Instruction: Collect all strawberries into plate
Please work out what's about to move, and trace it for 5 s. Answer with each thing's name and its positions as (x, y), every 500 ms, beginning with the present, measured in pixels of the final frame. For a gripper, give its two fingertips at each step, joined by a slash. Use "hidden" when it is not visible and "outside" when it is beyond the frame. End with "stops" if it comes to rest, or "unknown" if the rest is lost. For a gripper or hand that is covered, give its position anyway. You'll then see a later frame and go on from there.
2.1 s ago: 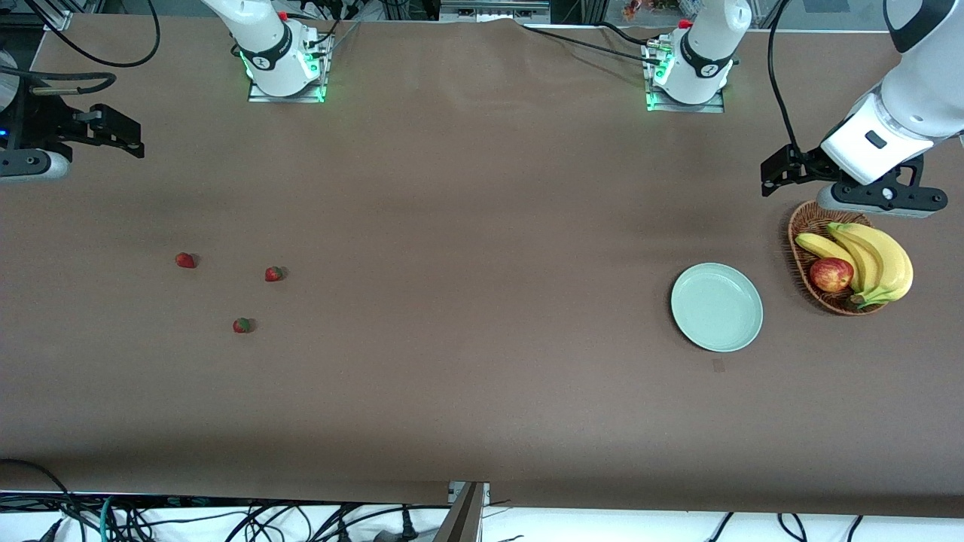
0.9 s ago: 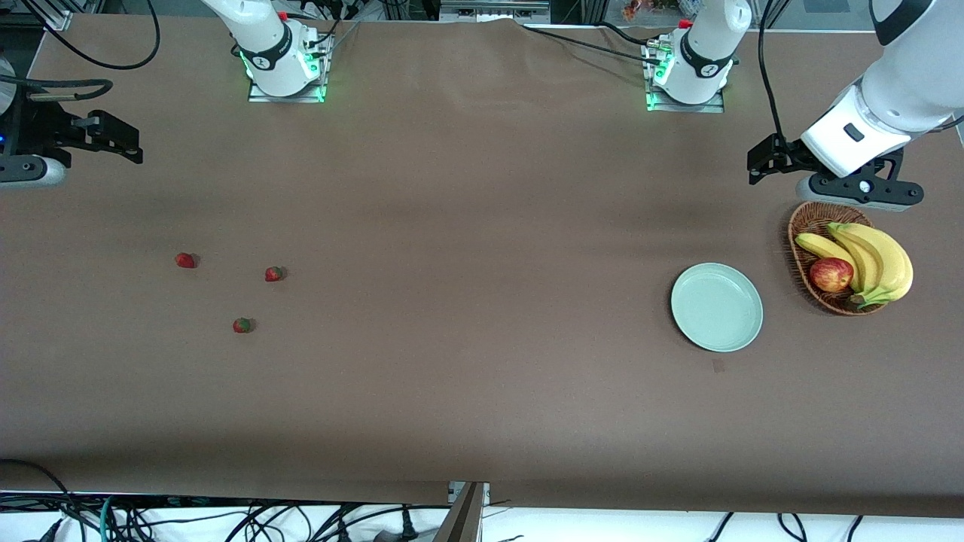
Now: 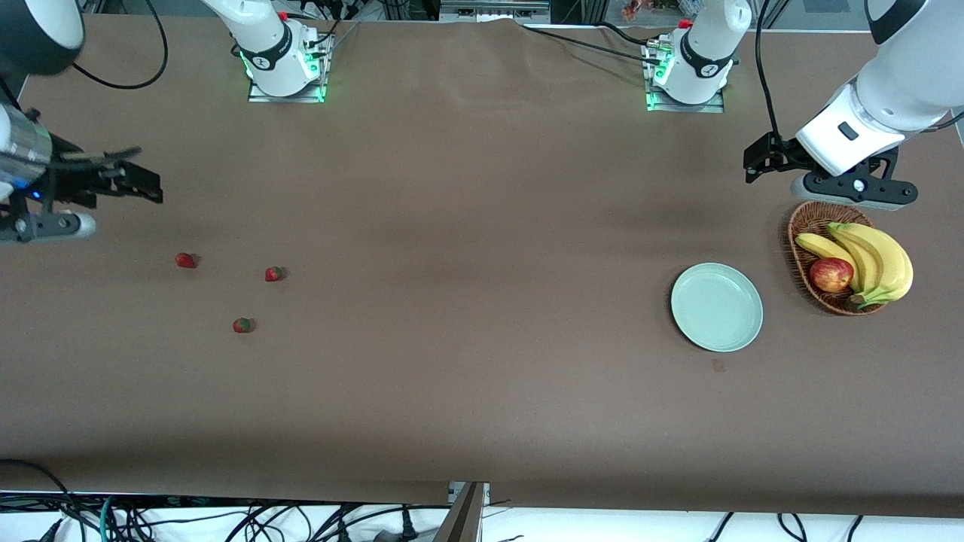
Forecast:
red strawberry: (273, 274) (273, 274) (273, 274) (273, 274) (276, 274) (322, 276) (368, 278) (419, 280) (524, 269) (556, 270) (557, 278)
robot's left gripper: (750, 177)/(808, 185) (750, 177)/(809, 185) (751, 177)/(809, 185) (752, 177)/(810, 185) (752, 177)/(810, 185) (751, 178)/(810, 185) (751, 178)/(810, 185) (751, 178)/(810, 185) (751, 178)/(810, 185) (751, 177)/(810, 185) (728, 178)/(781, 187)
robot's right gripper: (99, 206)/(159, 201) (175, 274)/(224, 268) (228, 280)/(270, 279) (249, 272)/(287, 270) (253, 271)/(290, 269) (263, 271)/(282, 271) (272, 287)/(286, 286) (418, 275)/(432, 278) (524, 276)/(538, 278) (554, 263)/(569, 265) (497, 290)/(538, 295)

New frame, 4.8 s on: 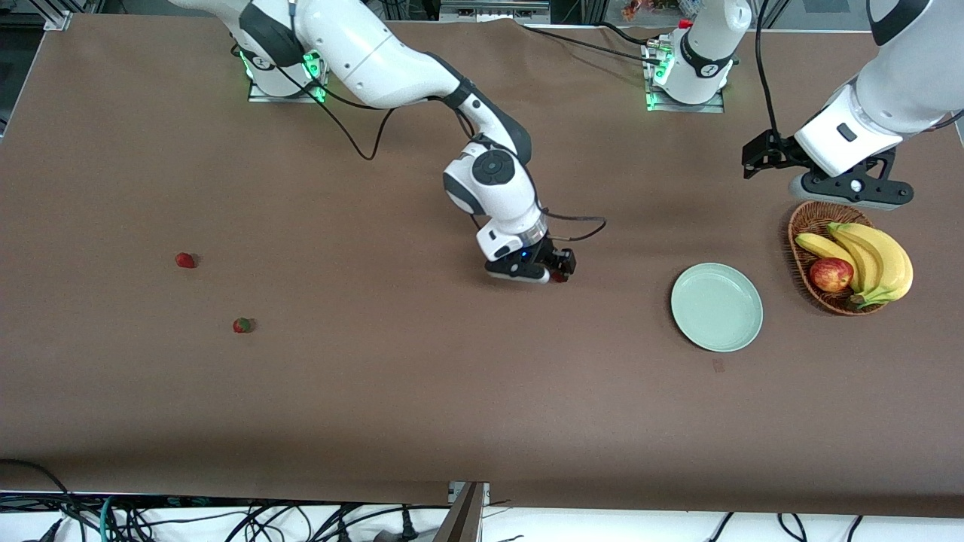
red strawberry: (557, 277) (557, 278) (557, 279) hidden hidden hidden hidden hidden (720, 306) hidden hidden
red strawberry with green top: (243, 325) (243, 325) hidden (243, 325) (243, 325) (243, 325) hidden hidden hidden hidden (559, 267)
robot's left gripper: (747, 173)/(805, 181) (686, 202)/(734, 213) (602, 252)/(643, 266) (543, 259)/(581, 270) (538, 268)/(572, 278) (551, 277)/(565, 283) (624, 277)/(638, 287) (707, 283)/(716, 296) (713, 284)/(728, 307) (709, 272)/(736, 307) (655, 258)/(690, 283)
robot's right gripper: (536, 274)/(565, 278) (444, 302)/(488, 305) (330, 310)/(376, 310) (226, 323)/(270, 319) (216, 325)/(258, 319) (223, 324)/(258, 319) (238, 323)/(252, 321) (332, 309)/(346, 309) (472, 286)/(485, 287) (545, 260)/(558, 261) (519, 278)/(555, 282)

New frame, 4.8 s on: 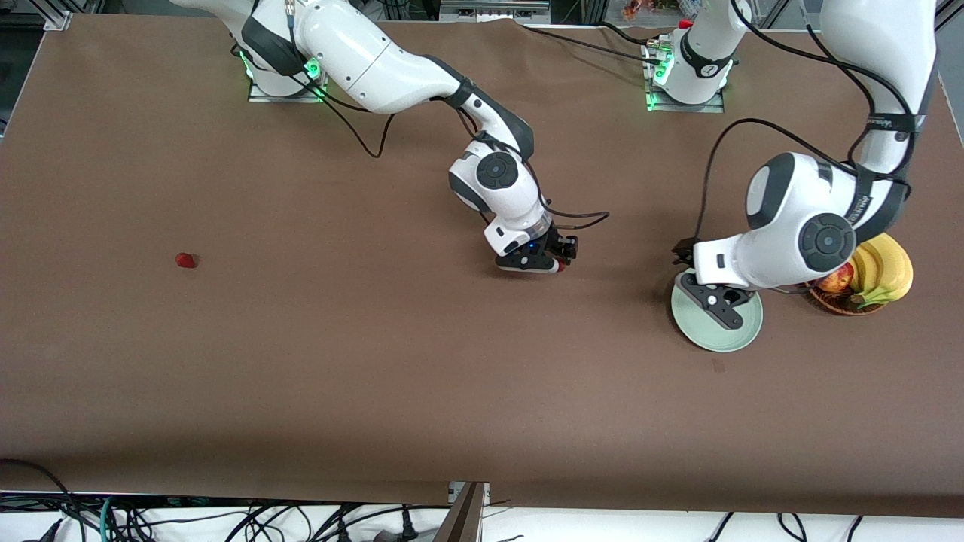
red strawberry: (185, 260) hidden hidden hidden hidden hidden (185, 260) (187, 261) (228, 280) (354, 294) (454, 286)
robot's left gripper: (679, 262)/(713, 292) (641, 259)/(676, 281) (561, 255)/(599, 269) (539, 267)/(575, 283) (537, 272)/(561, 282) (560, 276)/(574, 282) (648, 280)/(661, 291) (698, 292)/(707, 305) (693, 292)/(708, 317) (681, 279)/(707, 315) (634, 268)/(668, 295)
robot's right gripper: (544, 261)/(566, 262) (457, 297)/(499, 302) (322, 304)/(367, 304) (213, 296)/(255, 291) (182, 297)/(222, 289) (164, 271)/(202, 261) (165, 263)/(197, 255) (177, 261)/(190, 257) (220, 282)/(233, 278) (351, 294)/(364, 294) (491, 280)/(504, 284)

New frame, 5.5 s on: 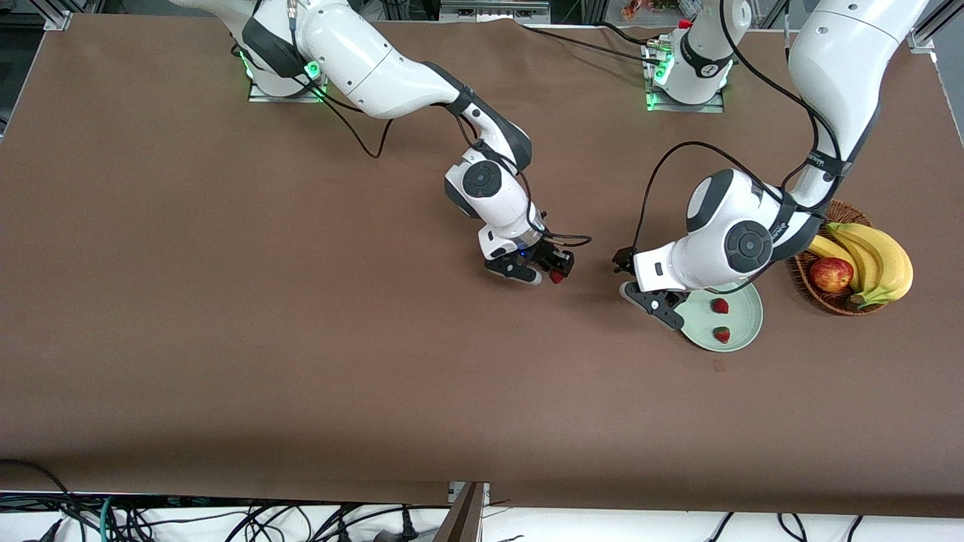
red strawberry: (720, 306) (720, 306) (720, 306) (720, 306) (720, 306) (720, 306) (720, 306) (719, 306) (710, 312) (697, 321) (694, 322)
red strawberry: (556, 275) (555, 274) (554, 274) hidden hidden hidden hidden hidden hidden (720, 279) (720, 279)
robot's left gripper: (618, 269)/(651, 293) (614, 271)/(647, 295) (560, 265)/(597, 281) (540, 262)/(576, 275) (541, 269)/(563, 277) (587, 272)/(600, 278) (679, 285)/(689, 296) (721, 287)/(733, 305) (712, 278)/(739, 315) (718, 240)/(760, 273) (734, 210)/(796, 225)
robot's right gripper: (549, 269)/(565, 274) (523, 284)/(559, 294) (437, 305)/(480, 310) (322, 312)/(368, 307) (182, 273)/(237, 265) (118, 170)/(180, 166) (67, 147)/(133, 148) (66, 152)/(132, 153) stops

